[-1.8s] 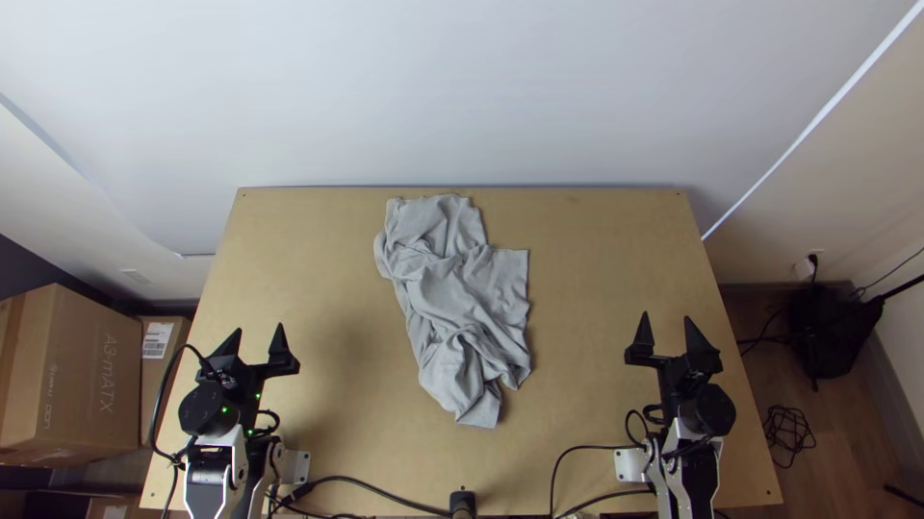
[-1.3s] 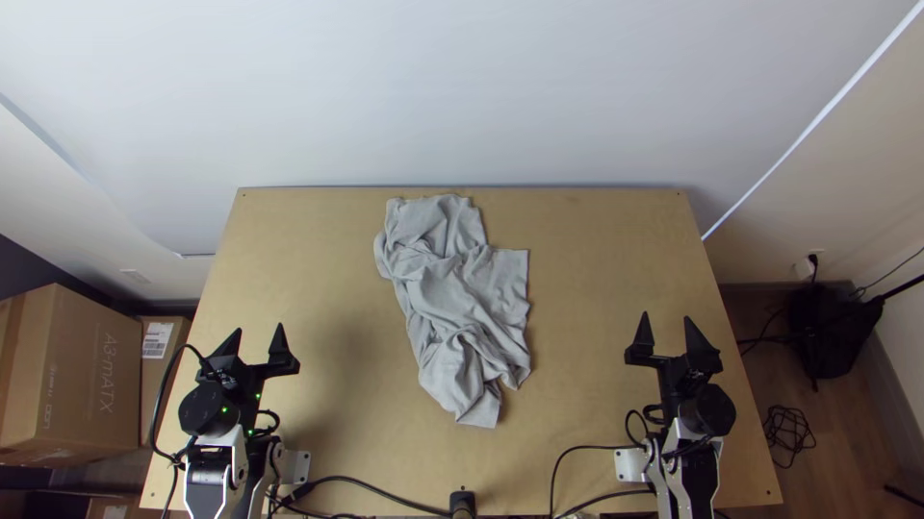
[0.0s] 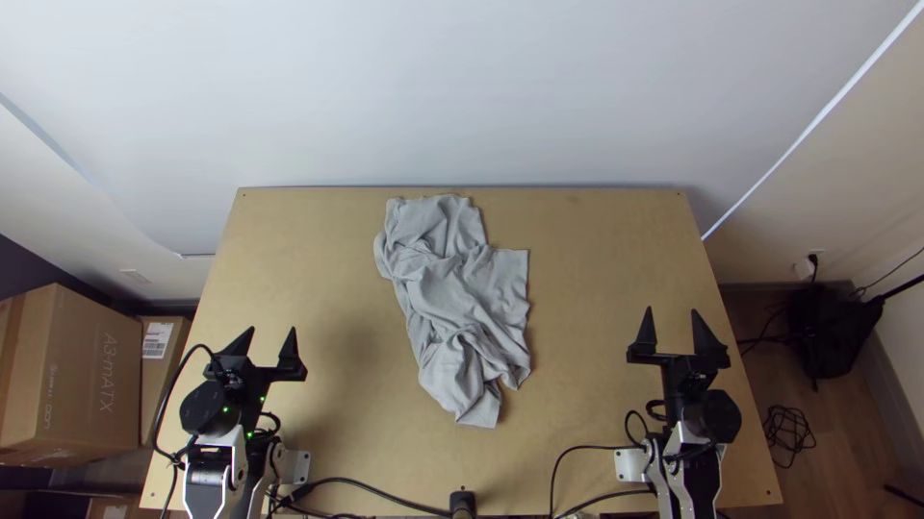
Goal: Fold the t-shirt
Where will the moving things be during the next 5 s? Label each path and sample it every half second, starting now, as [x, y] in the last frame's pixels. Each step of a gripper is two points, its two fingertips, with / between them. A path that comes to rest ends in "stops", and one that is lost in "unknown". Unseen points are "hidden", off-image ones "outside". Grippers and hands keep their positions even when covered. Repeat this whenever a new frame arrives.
robot's left gripper: [256, 328]/[301, 330] [198, 276]/[256, 280] [163, 181]/[228, 183] [236, 197]/[284, 190] [263, 246]/[304, 233] [271, 270]/[304, 251] [272, 277]/[304, 257] [263, 279]/[295, 258] [266, 262]/[299, 245] [314, 187]/[346, 178] [361, 204]/[392, 202]
robot's right gripper: [645, 306]/[693, 309] [682, 259]/[743, 260] [722, 131]/[792, 134] [647, 168]/[701, 172] [588, 254]/[630, 260] [543, 298]/[574, 316] [517, 329]/[549, 344] [499, 316]/[531, 330] [504, 310]/[536, 320] [521, 293]/[554, 301] [535, 301]/[569, 306]

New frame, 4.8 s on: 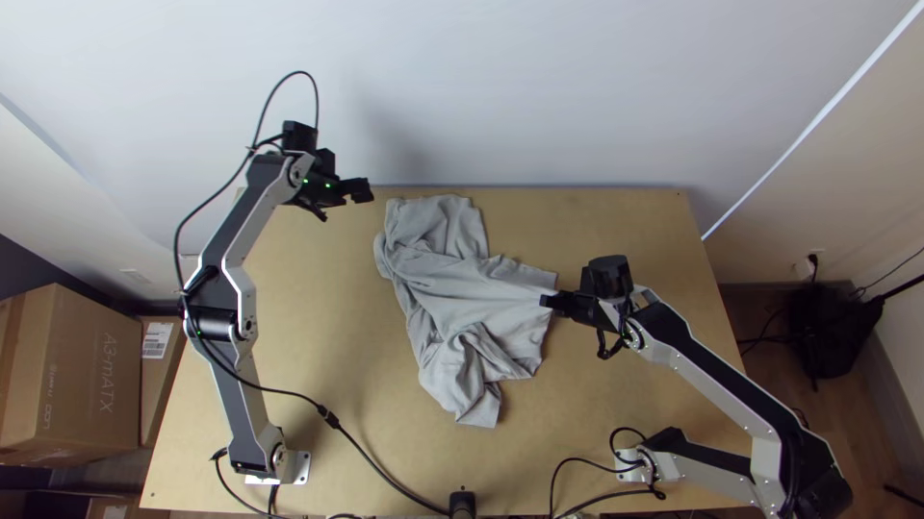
grey t-shirt: [463, 304] [464, 305] [465, 307] [465, 307] [468, 297] [453, 249] [429, 171] [436, 228] [450, 319] [457, 381] [454, 388]
robot's left gripper: [346, 204]/[377, 199] [370, 204]/[401, 203] [379, 208]/[409, 208] [379, 207]/[409, 205] [333, 192]/[365, 184] [265, 121]/[265, 121] [147, 69]/[147, 69] outside outside [198, 281]/[245, 272] [284, 274]/[284, 274]
robot's right gripper: [531, 296]/[565, 302] [540, 302]/[575, 306] [544, 312]/[580, 315] [545, 309]/[581, 312] [570, 266]/[608, 270] [586, 186]/[628, 189] [647, 73]/[698, 79] [799, 64]/[856, 65] outside [645, 238]/[684, 234] [570, 252]/[604, 255]

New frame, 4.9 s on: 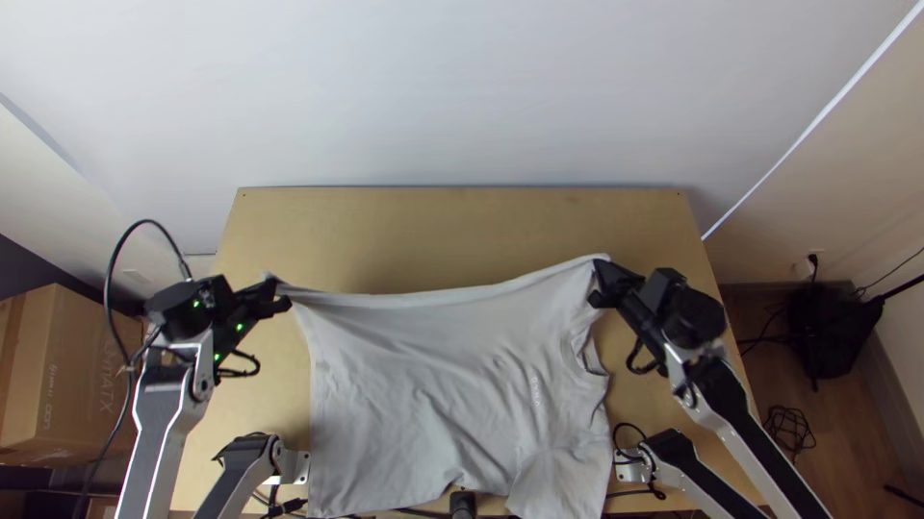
grey t-shirt: [453, 395] [454, 362] [456, 338] [457, 320] [459, 302] stops
robot's left gripper: [274, 283]/[280, 282] [303, 250]/[303, 250] [314, 210]/[314, 210] [316, 188]/[346, 181] [304, 172]/[334, 161] [305, 190]/[318, 162] [255, 200]/[275, 178] [261, 220]/[288, 209] [265, 227]/[293, 216] [264, 228]/[292, 217] [269, 253]/[302, 249]
robot's right gripper: [577, 255]/[612, 256] [561, 228]/[594, 236] [557, 187]/[587, 197] [564, 169]/[592, 182] [605, 159]/[628, 181] [638, 172]/[661, 199] [615, 280]/[644, 301] [594, 334]/[626, 352] [574, 375]/[607, 388] [562, 391]/[597, 400] [551, 387]/[585, 392]

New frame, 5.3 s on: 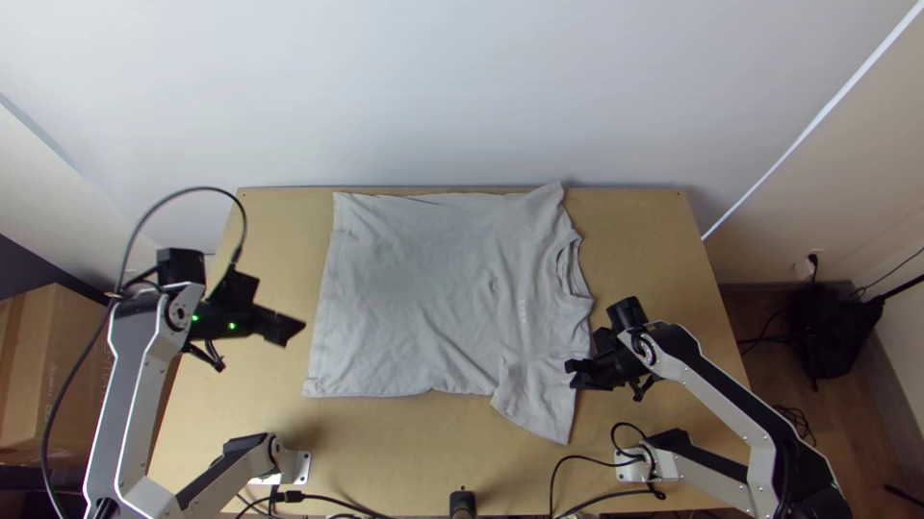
grey t-shirt: [459, 301] [459, 301] [460, 301] [461, 296] [461, 274] [457, 226] [454, 168] [463, 160] [481, 221] [474, 354] [460, 388]
robot's left gripper: [275, 315]/[309, 328] [283, 390]/[310, 410] [294, 388]/[320, 407] [309, 375]/[335, 390] [287, 328]/[317, 337] [272, 241]/[272, 241] [212, 117]/[218, 116] [124, 40]/[124, 40] outside [132, 216]/[184, 213] [281, 279]/[281, 279]
robot's right gripper: [553, 383]/[586, 388] [554, 377]/[587, 383] [554, 375]/[587, 381] [559, 369]/[592, 377] [589, 328]/[621, 340] [633, 232]/[633, 232] [689, 107]/[689, 107] [756, 12]/[810, 26] outside [803, 171]/[803, 171] [610, 270]/[610, 270]

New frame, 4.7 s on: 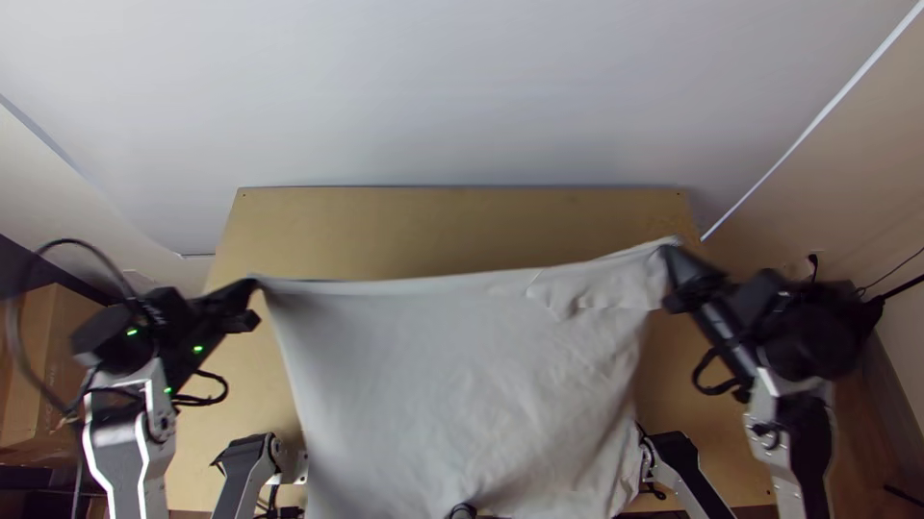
grey t-shirt: [462, 394] [459, 383] [461, 353] [462, 327] [462, 308] [462, 314] [462, 321] stops
robot's left gripper: [238, 281]/[277, 277] [292, 269]/[292, 269] [307, 243]/[311, 242] [322, 219]/[322, 219] [323, 202]/[327, 201] [307, 218]/[332, 208] [306, 244]/[331, 235] [307, 259]/[332, 251] [302, 270]/[333, 261] [282, 264]/[316, 258] [278, 265]/[313, 259]
robot's right gripper: [662, 238]/[662, 238] [599, 257]/[599, 257] [581, 214]/[581, 214] [568, 196]/[571, 197] [558, 181]/[585, 195] [567, 183]/[592, 197] [568, 216]/[598, 231] [566, 250]/[596, 265] [578, 261]/[608, 277] [602, 285]/[634, 304] [573, 383]/[610, 398]

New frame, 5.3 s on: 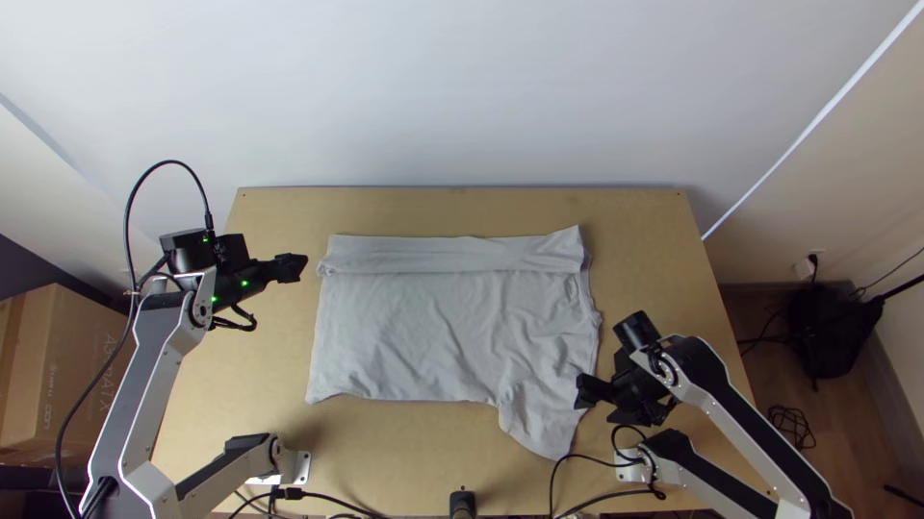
grey t-shirt: [462, 327] [462, 327] [462, 327] [462, 327] [462, 327] [462, 327] [463, 327] [463, 321] [461, 305] [459, 288] [458, 280]
robot's left gripper: [278, 265]/[313, 260] [278, 265]/[313, 259] [277, 264]/[312, 259] [292, 335]/[322, 353] [290, 365]/[315, 393] [297, 384]/[317, 415] [309, 385]/[329, 415] [294, 367]/[316, 397] [297, 326]/[321, 356] [302, 283]/[329, 308] [309, 259]/[335, 281]
robot's right gripper: [569, 406]/[609, 420] [557, 424]/[598, 430] [549, 422]/[589, 425] [548, 426]/[588, 426] [548, 426]/[588, 425] [549, 424]/[588, 424] [551, 419]/[590, 420] [573, 386]/[611, 390] [571, 351]/[609, 353] [571, 300]/[609, 304] [562, 264]/[597, 268]

